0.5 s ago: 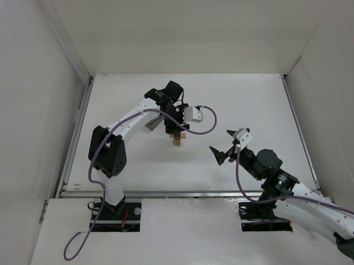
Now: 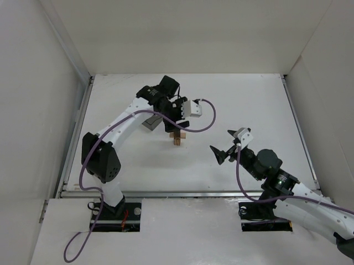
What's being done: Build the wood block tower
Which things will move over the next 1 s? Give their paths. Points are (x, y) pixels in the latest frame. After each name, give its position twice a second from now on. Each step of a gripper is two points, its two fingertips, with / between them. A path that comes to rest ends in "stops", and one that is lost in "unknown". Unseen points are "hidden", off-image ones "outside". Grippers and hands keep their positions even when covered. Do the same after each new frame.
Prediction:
robot's left gripper: (178, 117)/(178, 131) (122, 79)/(142, 84) (111, 86)/(132, 86)
robot's right gripper: (210, 145)/(227, 130) (244, 126)/(265, 132) (246, 122)/(268, 130)

